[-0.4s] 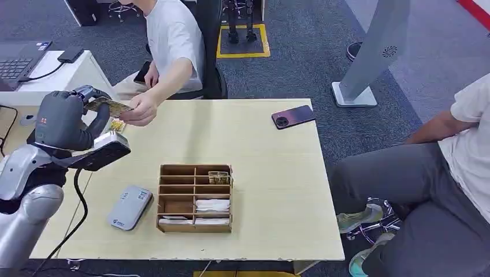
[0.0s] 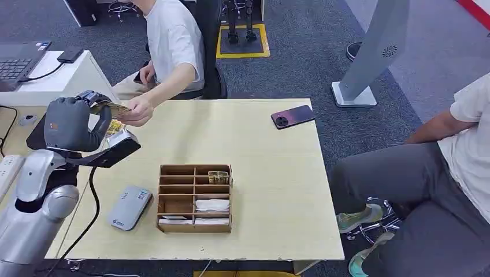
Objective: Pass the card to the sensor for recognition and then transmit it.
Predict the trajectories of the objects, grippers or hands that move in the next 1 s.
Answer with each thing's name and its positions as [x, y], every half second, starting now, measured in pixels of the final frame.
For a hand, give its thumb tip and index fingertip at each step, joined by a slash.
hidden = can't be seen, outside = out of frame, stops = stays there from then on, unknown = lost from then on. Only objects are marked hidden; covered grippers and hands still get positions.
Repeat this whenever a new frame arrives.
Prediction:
yellow-green printed card: [111, 109] [118, 113] [109, 121]
robot hand: [106, 109]/[109, 101] [112, 119]/[104, 90] outside
human hand on the left: [126, 108]/[118, 116] [132, 112]/[123, 121] [120, 122]/[122, 127]
human hand on the right: [149, 80]/[144, 83] [136, 73]/[129, 76] [132, 70]/[126, 73]

